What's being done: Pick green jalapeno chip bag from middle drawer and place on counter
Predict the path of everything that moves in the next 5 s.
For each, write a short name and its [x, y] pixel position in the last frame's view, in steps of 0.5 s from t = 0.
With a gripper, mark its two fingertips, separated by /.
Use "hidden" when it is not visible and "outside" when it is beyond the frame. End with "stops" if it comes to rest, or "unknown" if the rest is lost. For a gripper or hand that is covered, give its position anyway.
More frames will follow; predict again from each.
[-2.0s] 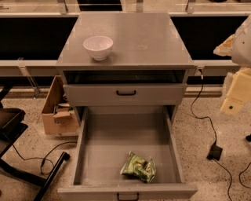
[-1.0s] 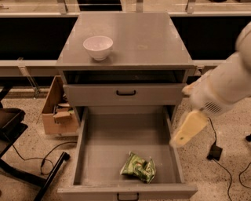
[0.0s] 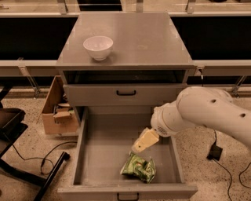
green jalapeno chip bag: [139, 168] [139, 168] [139, 168] [139, 168] [139, 168] [139, 168] [139, 168] [136, 172] [137, 169] [141, 161] [145, 153]
robot gripper with yellow fingers: [134, 151]/[137, 141] [128, 153]/[131, 144] [125, 156]/[129, 147] [122, 164]/[127, 154] [122, 168]/[127, 159] [127, 173]/[132, 163] [133, 178]/[136, 167] [132, 181]/[136, 172] [134, 176]/[137, 169] [138, 167]/[140, 161] [142, 157]/[144, 152]

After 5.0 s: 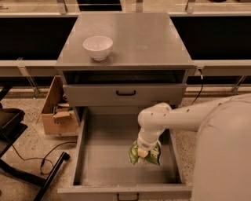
green jalapeno chip bag: [145, 153] [161, 131] [179, 110] [191, 94] [195, 86] [201, 70] [205, 52] [202, 32] [192, 25] [182, 25] [176, 31]
robot gripper with yellow fingers: [142, 157]/[144, 152] [157, 135]/[159, 129] [174, 113]/[176, 107] [185, 97]/[186, 92] [187, 90]/[189, 84] [194, 73]/[196, 68] [197, 54]/[198, 49] [193, 34]/[195, 30] [185, 25]/[186, 22] [177, 23]/[178, 21] [171, 30]/[173, 28]

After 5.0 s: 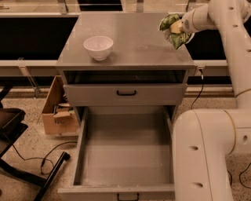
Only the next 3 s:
green jalapeno chip bag: [176, 31] [170, 31] [164, 35] [158, 40] [156, 42] [157, 45] [157, 46]
robot gripper with yellow fingers: [171, 30]/[173, 28] [165, 30]/[166, 28] [159, 32]/[161, 28] [153, 35]/[157, 29] [151, 37]/[155, 30] [157, 34]/[161, 28] [166, 30]/[169, 25]

